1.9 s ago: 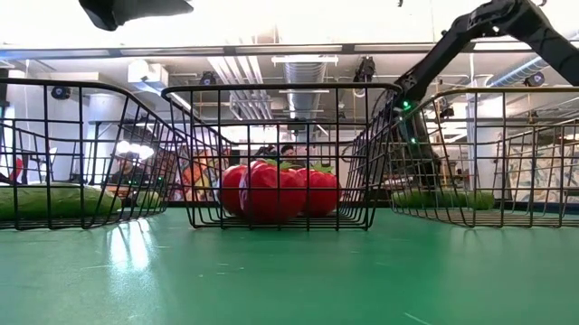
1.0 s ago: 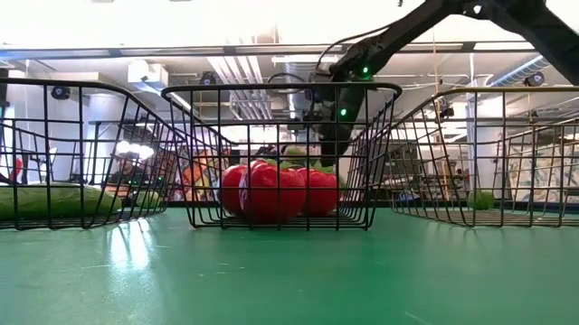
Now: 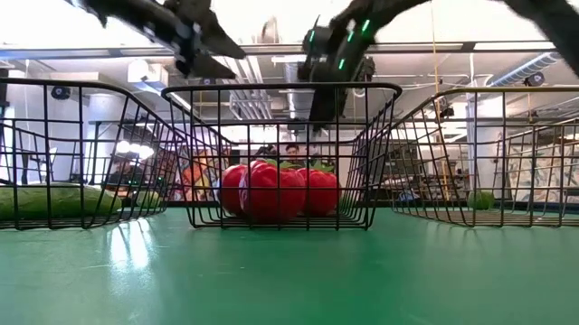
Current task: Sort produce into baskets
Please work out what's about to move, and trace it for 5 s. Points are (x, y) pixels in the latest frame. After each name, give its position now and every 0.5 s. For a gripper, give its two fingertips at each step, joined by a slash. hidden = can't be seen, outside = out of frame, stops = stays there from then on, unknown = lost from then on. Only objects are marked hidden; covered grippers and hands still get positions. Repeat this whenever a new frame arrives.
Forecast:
green cucumber: hidden hidden hidden hidden hidden hidden hidden (303, 169) (248, 159) (157, 142) (65, 125)
robot's left gripper: (237, 75)/(246, 58) (286, 129)/(291, 121) (301, 163)/(301, 152) (297, 175)/(293, 169) (299, 197)/(295, 196) (301, 196)/(300, 196) (289, 206)/(288, 207) (285, 205)/(285, 206) (272, 122)/(271, 120) (148, 53)/(145, 44) outside/(0, 108)
robot's right gripper: (312, 131)/(315, 138) (377, 25)/(365, 58) (439, 22)/(418, 61) (441, 36)/(425, 75) (438, 23)/(420, 62) (434, 28)/(419, 63) (435, 31)/(419, 65) (434, 34)/(418, 68) (431, 30)/(416, 64) (430, 27)/(413, 54) (435, 23)/(409, 61)

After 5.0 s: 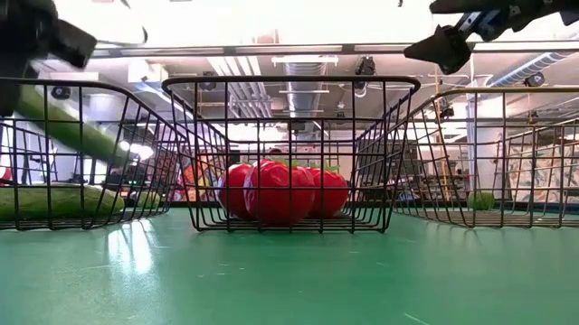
green cucumber: (65, 125) (69, 158) (73, 191) (79, 200) stops
green lime: (481, 200) (481, 200) (481, 200) (481, 200) (481, 200) (470, 200) (470, 200) (467, 191) (469, 146) (471, 101) (475, 153)
robot's left gripper: outside/(0, 108) outside (109, 42)/(103, 9) outside outside outside (10, 6)/outside (29, 3)/outside outside outside outside
robot's right gripper: (435, 23)/(409, 61) (444, 17)/(435, 59) (442, 81)/(471, 92) (441, 158)/(478, 159) (453, 199)/(492, 196) (455, 224)/(485, 225) (459, 221)/(479, 222) (459, 215)/(472, 215) (410, 130)/(421, 132) (444, 107)/(456, 111) (475, 198)/(483, 198)

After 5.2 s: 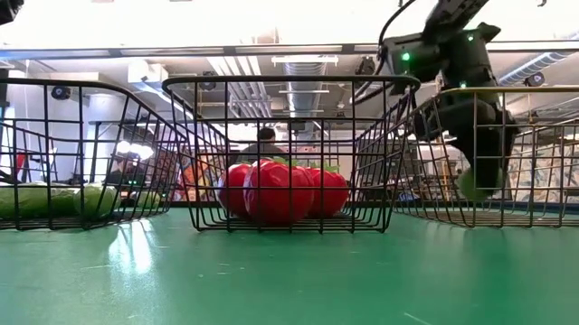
green lime: (477, 184) (480, 201) stops
robot's right gripper: (483, 216)/(490, 216) (462, 194)/(474, 195) (459, 46)/(462, 73) outside outside outside outside outside outside outside (505, 16)/(500, 40)

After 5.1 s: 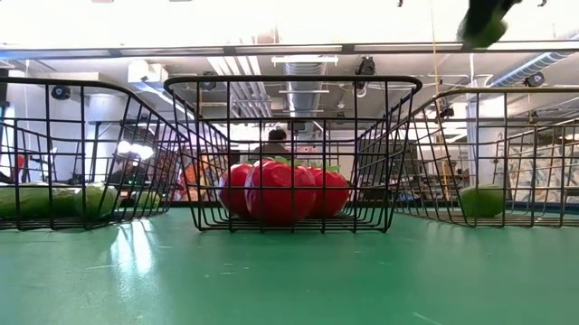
green lime: (482, 31) (459, 120) (477, 171) (447, 186) (417, 200) stops
robot's left gripper: outside (169, 66)/(183, 55) (163, 108)/(178, 103) (148, 142)/(165, 141) (144, 172)/(162, 172) (141, 187)/(162, 188) (150, 179)/(171, 181) (165, 177)/(186, 178) (138, 182)/(168, 186) (129, 195)/(161, 199) (137, 202)/(164, 208)
robot's right gripper: (475, 58)/(477, 69) (443, 163)/(449, 165) (456, 204)/(464, 204) (442, 192)/(454, 193) (429, 118)/(440, 137) (471, 86)/(468, 116) (481, 95)/(464, 118) (485, 123)/(470, 131) stops

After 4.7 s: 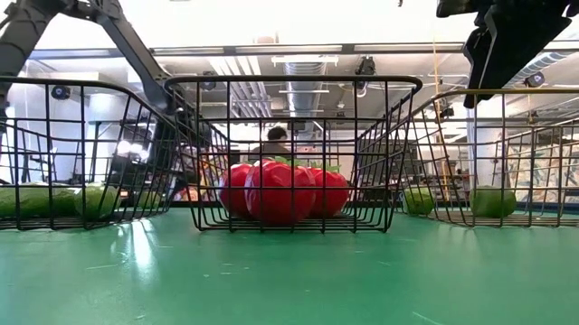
green lime: (492, 202) (492, 202) (494, 202) (495, 202) (495, 202) (495, 202) (486, 202) (476, 202) (469, 202) stops
green lime: (417, 200) (417, 200) (418, 200) (419, 200) (419, 200) (419, 200) (414, 200) (410, 200) stops
green lime: (150, 200) (155, 200) (162, 192) (235, 137) (328, 114) (422, 103) (423, 138) (424, 173) (424, 200) (416, 200) (413, 200)
robot's left gripper: (133, 200)/(163, 204) (142, 204)/(163, 210) (148, 198)/(159, 204) (223, 146)/(234, 149) (347, 77)/(360, 68) (428, 97)/(443, 86) (458, 142)/(474, 138) (446, 162)/(461, 158) (438, 159)/(468, 150) (444, 46)/(454, 37) outside
robot's right gripper: (483, 123)/(469, 131) (483, 123)/(469, 130) (503, 134)/(487, 136) (528, 144)/(514, 139) outside/(556, 110) outside/(557, 67) outside/(559, 74) outside/(556, 85) outside/(556, 87) (543, 72)/(516, 87) (444, 49)/(433, 56)

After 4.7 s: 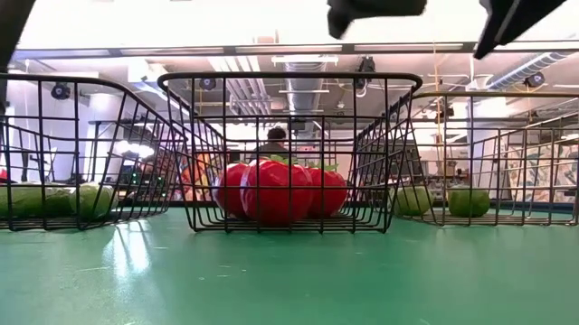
robot's left gripper: (424, 12)/(424, 11) (253, 3)/(253, 3) (177, 10)/(177, 10) (155, 21)/(155, 21) (143, 35)/(143, 34) (138, 29)/(138, 29) (142, 46)/(142, 46) (145, 64)/(145, 64) (137, 61)/(137, 61) (139, 73)/(139, 73) (139, 76)/(139, 76)
robot's right gripper: (508, 70)/(484, 82) (399, 25)/(397, 26) outside (482, 22)/(482, 23) outside (491, 39)/(490, 40) (459, 96)/(458, 96) (454, 121)/(453, 121) (453, 126)/(453, 127) stops

